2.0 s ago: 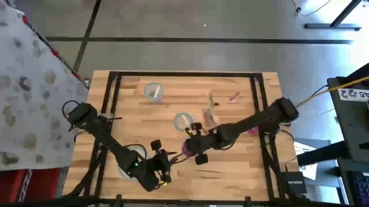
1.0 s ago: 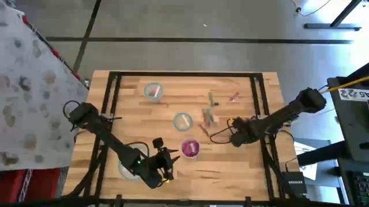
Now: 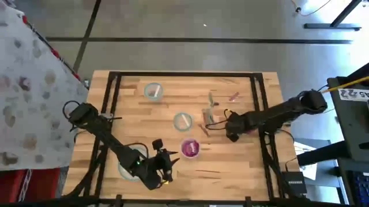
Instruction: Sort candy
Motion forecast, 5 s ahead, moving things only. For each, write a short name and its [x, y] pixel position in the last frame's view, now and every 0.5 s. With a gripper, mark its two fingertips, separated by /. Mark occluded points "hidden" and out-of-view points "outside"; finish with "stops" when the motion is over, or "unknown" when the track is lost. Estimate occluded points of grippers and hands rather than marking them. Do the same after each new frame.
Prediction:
purple wrapped candy: [250, 130] [221, 133] [197, 139] [192, 147] [191, 147] [190, 146] [190, 145] hidden [193, 145] [194, 147] [194, 148]
robot's right gripper: [238, 128]/[238, 128] [220, 127]/[220, 127] [199, 136]/[199, 136] [190, 148]/[190, 148] [196, 152]/[196, 152] [193, 150]/[193, 145] [189, 151]/[189, 151] [189, 151]/[189, 151] [193, 140]/[193, 140] [191, 144]/[191, 144] [197, 145]/[197, 145]

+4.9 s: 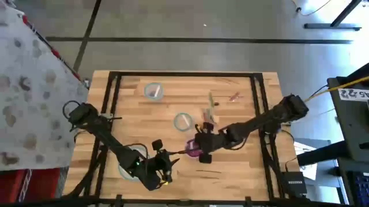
small teal-rimmed clear lid: [183, 121] [183, 121] [183, 121] [183, 121] [183, 121] [181, 120] [185, 123] [197, 141] [193, 149] stops
robot's left gripper: [178, 153]/[180, 158] [179, 150]/[181, 155] [175, 131]/[175, 136] [180, 125]/[176, 133] [179, 128]/[178, 129] [179, 130]/[178, 131] [182, 129]/[182, 130] [192, 152]/[192, 153] [188, 159]/[188, 159] [188, 157]/[188, 157] [187, 155]/[187, 155]
robot's right gripper: [196, 144]/[196, 144] [196, 147]/[196, 147] [204, 150]/[203, 146] [210, 158]/[210, 151] [210, 163]/[210, 156] [210, 166]/[211, 158] [214, 168]/[214, 161] [223, 168]/[224, 161] [222, 166]/[223, 159] stops

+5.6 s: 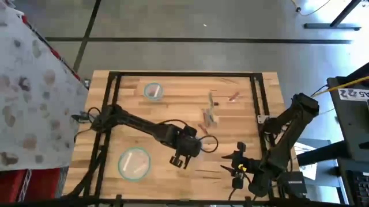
robot's left gripper: [189, 149]/[189, 150] [191, 140]/[191, 140] [187, 125]/[187, 126] [176, 122]/[176, 122] [187, 134]/[187, 134] [188, 142]/[188, 142] [188, 150]/[188, 150] [189, 151]/[189, 151] [187, 141]/[187, 141] [187, 134]/[187, 134] [192, 135]/[192, 135]
robot's right gripper: [221, 166]/[222, 158] [221, 166]/[222, 159] [217, 164]/[218, 156] [199, 169]/[199, 161] [197, 182]/[196, 174] [195, 173]/[195, 166] [196, 171]/[195, 164] [198, 173]/[197, 166] [197, 172]/[197, 165] [200, 166]/[200, 159] [200, 179]/[198, 172]

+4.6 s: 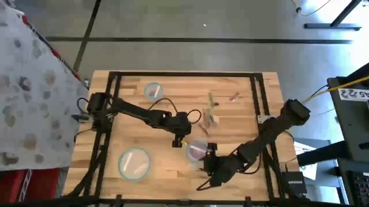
purple wrapped candy: [197, 152] [198, 152] [198, 152] [199, 151] [199, 151] [199, 151] [199, 150] [200, 150] [201, 149] [202, 148] [204, 148]
clear round container of purple candy: [197, 153] [198, 153] [198, 152] [199, 152] [199, 151] [199, 151] [199, 150] [200, 150] [200, 149] [201, 148] [203, 148]
small teal-rimmed clear lid: [197, 152] [197, 151] [197, 151] [198, 151] [199, 150] [199, 150] [199, 149] [199, 148] [200, 147] [201, 146] [204, 146]
robot's left gripper: [189, 134]/[189, 134] [192, 136]/[192, 136] [190, 145]/[190, 145] [190, 149]/[190, 149] [190, 142]/[190, 142] [184, 134]/[184, 134] [185, 135]/[185, 135] [189, 140]/[189, 140] [190, 148]/[190, 148] [187, 132]/[187, 132] [195, 140]/[195, 140]
robot's right gripper: [200, 168]/[199, 161] [198, 175]/[197, 168] [199, 169]/[200, 162] [201, 172]/[201, 165] [202, 169]/[202, 162] [203, 164]/[203, 157] [199, 149]/[201, 143] [198, 146]/[200, 140] [200, 143]/[202, 137] [199, 147]/[201, 141] [198, 144]/[200, 138]

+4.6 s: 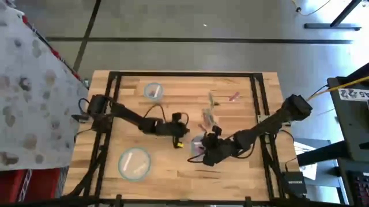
clear round container of purple candy: [201, 148] [204, 148] [207, 148] [207, 148] [206, 149] [206, 149] [206, 151] [207, 159] [210, 168] [210, 166] [209, 164]
small teal-rimmed clear lid: [201, 146] [204, 146] [207, 147] [208, 147] [206, 148] [206, 149] [206, 150] [207, 158] [210, 168] [210, 166] [209, 164]
robot's left gripper: [190, 132]/[190, 132] [195, 141]/[195, 141] [196, 147]/[196, 147] [196, 147]/[196, 147] [196, 146]/[196, 146] [197, 146]/[197, 146] [197, 146]/[197, 146] [196, 153]/[196, 153] [189, 158]/[189, 158] [204, 169]/[204, 169] [207, 169]/[207, 169]
robot's right gripper: [200, 147]/[202, 141] [198, 144]/[200, 139] [197, 145]/[199, 139] [228, 141]/[231, 136] [217, 145]/[220, 140] [218, 147]/[220, 141] [207, 147]/[209, 141] [202, 157]/[203, 153] [203, 169]/[203, 165] [223, 195]/[222, 191] [217, 186]/[217, 182]

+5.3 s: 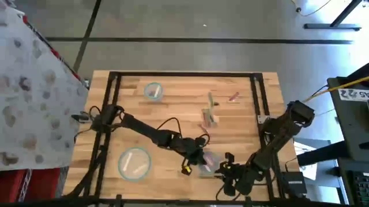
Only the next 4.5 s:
robot's right gripper: [213, 175]/[214, 171] [215, 156]/[216, 153] [218, 176]/[218, 173] [211, 168]/[212, 165] [217, 169]/[217, 168] [213, 174]/[213, 174] [220, 161]/[220, 161] [214, 174]/[214, 174] [220, 151]/[220, 151] [207, 176]/[208, 176]

